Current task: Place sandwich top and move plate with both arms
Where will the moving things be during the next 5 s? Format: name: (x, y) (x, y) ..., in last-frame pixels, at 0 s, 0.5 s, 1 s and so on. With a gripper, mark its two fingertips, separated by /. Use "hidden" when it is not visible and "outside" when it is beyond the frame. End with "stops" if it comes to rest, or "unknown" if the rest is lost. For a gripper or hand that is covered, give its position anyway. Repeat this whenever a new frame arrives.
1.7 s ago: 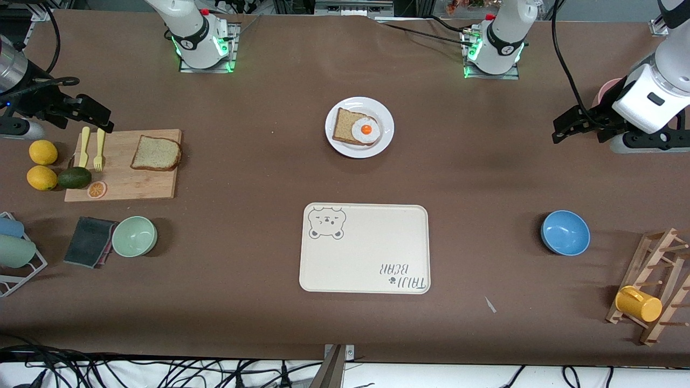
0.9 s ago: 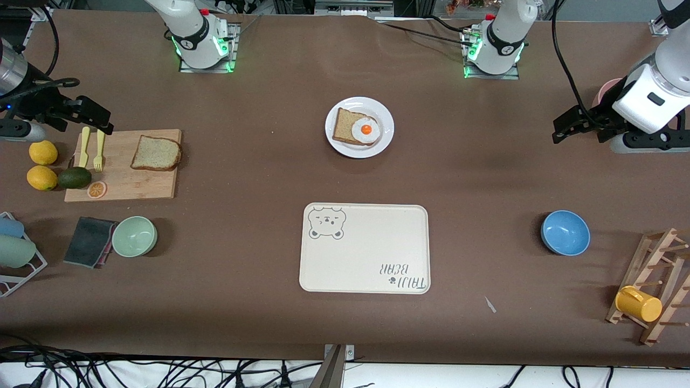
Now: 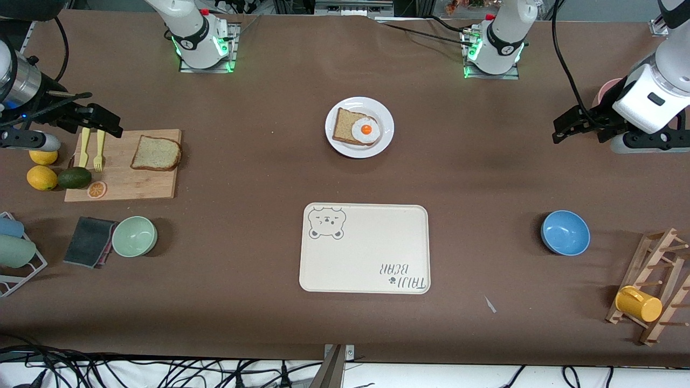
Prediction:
bread slice with pale crumb: (156, 153) (156, 153) (156, 153) (156, 153) (156, 153) (156, 153) (156, 153) (156, 153) (152, 155) (151, 157) (220, 154)
robot's right gripper: (78, 130)/(119, 134) (86, 133)/(126, 137) (111, 139)/(149, 141) (142, 152)/(178, 152) (154, 156)/(186, 158) (160, 157)/(186, 159) (161, 156)/(184, 158) (163, 156)/(182, 157) (167, 158)/(175, 159) (168, 158)/(171, 159) (190, 143)/(193, 143)

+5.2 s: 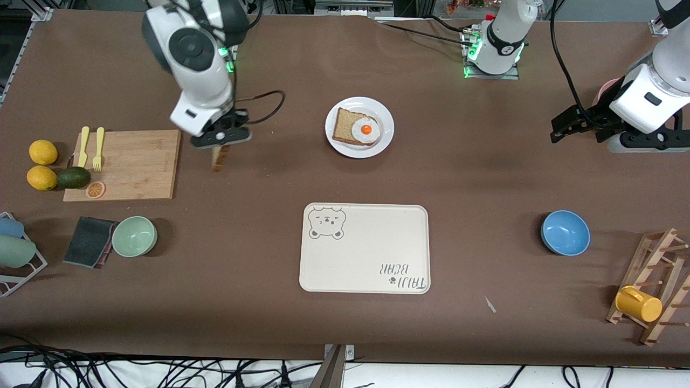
bread slice with pale crumb: (220, 154) (278, 125) (303, 120) (327, 116) (348, 112) (351, 113) stops
robot's left gripper: (553, 139)/(595, 138) (553, 139)/(594, 138) (553, 139)/(594, 138) (553, 139)/(594, 138) (553, 139)/(594, 138) (553, 139)/(594, 138) (553, 139)/(594, 138) (552, 139)/(593, 139) (517, 132)/(554, 133) (457, 140)/(485, 143) (414, 144)/(434, 151)
robot's right gripper: (224, 133)/(228, 132) (286, 106)/(289, 106) (338, 94)/(341, 94) (355, 97)/(357, 97) (358, 101)/(361, 101) (354, 103)/(367, 105) (349, 104)/(378, 109) (324, 98)/(358, 104) (235, 117)/(269, 129) (132, 126)/(167, 136) (50, 115)/(92, 120)

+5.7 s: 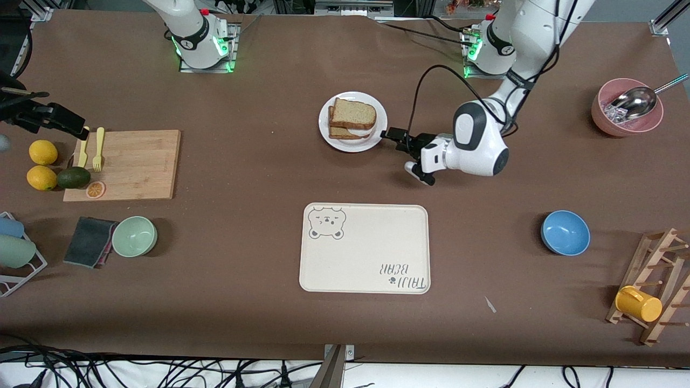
bread slice with pale crumb: (354, 114) (354, 114) (354, 114) (353, 114) (350, 118) (349, 143) (356, 183) (363, 222) (366, 246) (361, 246) (356, 247)
white round plate: (353, 122) (353, 122) (353, 122) (353, 122) (350, 126) (349, 150) (358, 190) (367, 229) (370, 252) (365, 252) (360, 252)
brown toast slice: (348, 123) (348, 123) (348, 123) (348, 123) (346, 127) (345, 153) (352, 195) (360, 236) (362, 261) (357, 260) (352, 260)
fried egg: (359, 123) (359, 123) (359, 123) (359, 123) (357, 127) (356, 151) (364, 191) (372, 230) (374, 253) (370, 253) (365, 252)
robot's left gripper: (383, 134)/(397, 146) (377, 129)/(387, 143) (377, 132)/(384, 143) (377, 135)/(378, 136) (376, 136)/(376, 137) (370, 155)/(371, 156) (388, 193)/(389, 193) (401, 225)/(401, 226) (404, 255)/(405, 255) (398, 255)/(398, 255) (394, 252)/(394, 252)
robot's right gripper: (40, 129)/(85, 136) (37, 130)/(79, 138) (43, 130)/(85, 138) (51, 129)/(93, 136) (52, 129)/(95, 136) (50, 129)/(93, 136) (55, 129)/(99, 134) (57, 130)/(101, 136) (62, 132)/(106, 137) stops

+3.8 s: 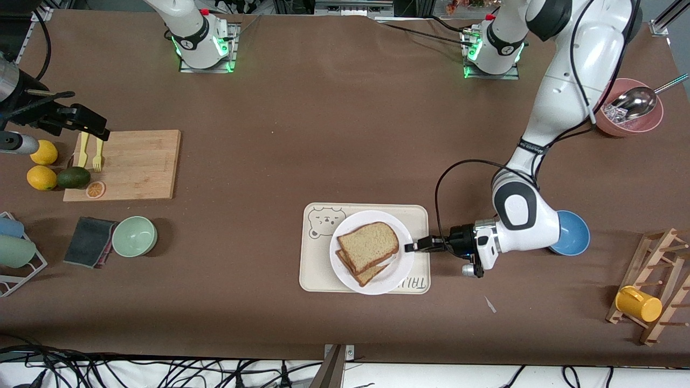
bread slice with pale crumb: (368, 246) (363, 246) (358, 246) stops
white round plate: (372, 252) (367, 252) (362, 252) stops
brown toast slice: (364, 261) (359, 260) (354, 260) stops
robot's left gripper: (406, 248)/(406, 248) (400, 256)/(400, 256) (397, 255)/(398, 255) (389, 249)/(390, 249) (388, 248)/(394, 250) (400, 245)/(413, 251) (420, 233)/(441, 242) (464, 213)/(494, 224) (502, 179)/(540, 185) (540, 148)/(585, 151) (545, 138)/(588, 139)

